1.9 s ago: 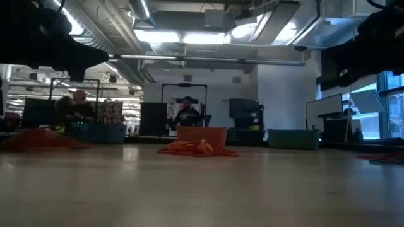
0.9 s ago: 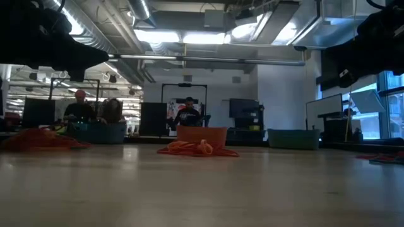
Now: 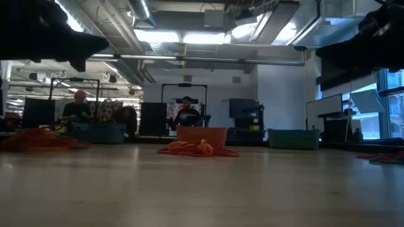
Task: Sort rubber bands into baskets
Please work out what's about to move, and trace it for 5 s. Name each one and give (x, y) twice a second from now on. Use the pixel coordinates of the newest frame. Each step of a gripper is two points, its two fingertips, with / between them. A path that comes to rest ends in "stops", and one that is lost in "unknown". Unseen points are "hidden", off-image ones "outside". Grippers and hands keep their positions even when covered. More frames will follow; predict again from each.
robot's left gripper: (107, 42)/(106, 40) (109, 39)/(108, 37) (112, 46)/(111, 45) (112, 47)/(111, 45) (114, 52)/(113, 51) (122, 56)/(122, 54) (129, 66)/(129, 64) (137, 67)/(136, 66) (142, 84)/(142, 83) stops
robot's right gripper: (316, 54)/(316, 55) (314, 47)/(314, 48) (302, 46)/(302, 47) (261, 55)/(261, 56) (237, 89)/(238, 89) (229, 118)/(229, 118) (226, 138)/(226, 139) (228, 149)/(228, 149) (228, 149)/(228, 149) (230, 141)/(230, 141) (225, 139)/(226, 140)

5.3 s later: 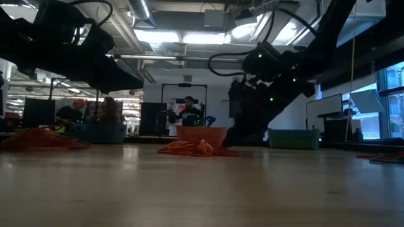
thin red rubber band: (223, 151) (225, 147) (228, 143) (234, 130) (247, 106) (266, 98) (269, 116) (272, 134) (274, 149) stops
thin red rubber band: (213, 151) (214, 151) (214, 151) (219, 149) (231, 144) (240, 150) stops
thick red rubber band: (218, 151) (219, 150) (220, 150) (226, 146) (240, 136) (256, 140) (252, 144) (249, 148) (247, 151) stops
robot's right gripper: (222, 146)/(224, 146) (223, 151)/(223, 151) (227, 139)/(227, 138) (237, 109)/(237, 109) (255, 73)/(255, 72) (270, 69)/(270, 69) (277, 58)/(277, 58) (279, 90)/(280, 90) (275, 127)/(279, 127) (272, 141)/(276, 140) (273, 150)/(276, 149)

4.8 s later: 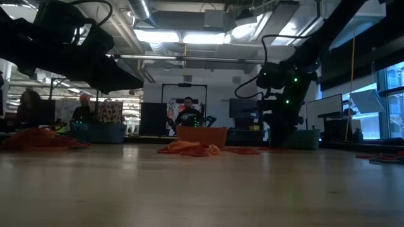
thin red rubber band: (274, 149) (274, 149) (274, 145) (278, 126) (281, 113) hidden hidden hidden hidden hidden hidden
robot's right gripper: (273, 147)/(277, 146) (275, 149)/(275, 149) (272, 134)/(273, 134) (278, 103)/(278, 103) (287, 95)/(287, 95) (287, 111)/(291, 108) (266, 103)/(270, 106) (249, 122)/(252, 123) (247, 146)/(251, 146) (249, 149)/(251, 149) (254, 141)/(254, 141)

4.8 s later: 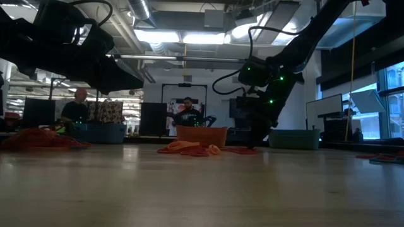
thin red rubber band: (240, 151) (247, 141) (266, 121) (282, 110) (293, 112) (300, 123) hidden hidden hidden hidden hidden
robot's right gripper: (252, 148)/(252, 148) (256, 125)/(256, 125) (270, 98)/(270, 98) (285, 80)/(285, 79) (289, 89)/(289, 89) (300, 105)/(300, 105) (291, 110)/(295, 109) (264, 100)/(265, 102) (254, 122)/(254, 124) (251, 144)/(251, 144) (250, 153)/(250, 152)

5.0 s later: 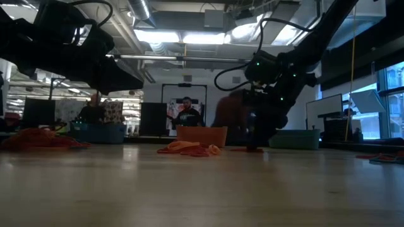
thick red rubber band: (247, 151) (250, 143) (253, 135) (264, 119) (281, 116) hidden hidden hidden hidden hidden hidden
thin red rubber band: (374, 157) (374, 157) (374, 157) (374, 157) (374, 157) (374, 157) (374, 157) (374, 157) (374, 157) (374, 157) (364, 151)
robot's right gripper: (250, 153)/(250, 152) (251, 152)/(251, 152) (255, 132)/(255, 132) (264, 108)/(264, 108) (284, 111)/(284, 111) (287, 113)/(289, 112) (295, 115)/(298, 113) (332, 119)/(334, 119) (355, 132)/(352, 131) (364, 148)/(361, 146) (366, 158)/(363, 157)

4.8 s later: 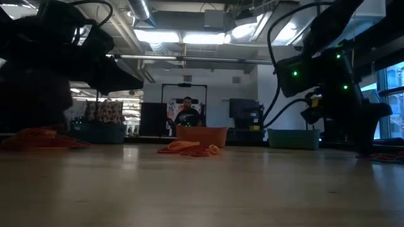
thin red rubber band: (374, 157) (349, 141) (324, 125) (299, 110) hidden hidden hidden hidden hidden hidden hidden
robot's right gripper: (367, 155)/(364, 154) (360, 156)/(360, 156) (321, 122)/(321, 122) (305, 90)/(305, 90) (295, 87)/(296, 87) (299, 101)/(299, 101) (298, 112)/(302, 109) (327, 118)/(330, 119) (336, 118)/(337, 117) (354, 139)/(354, 137) (363, 156)/(362, 152)

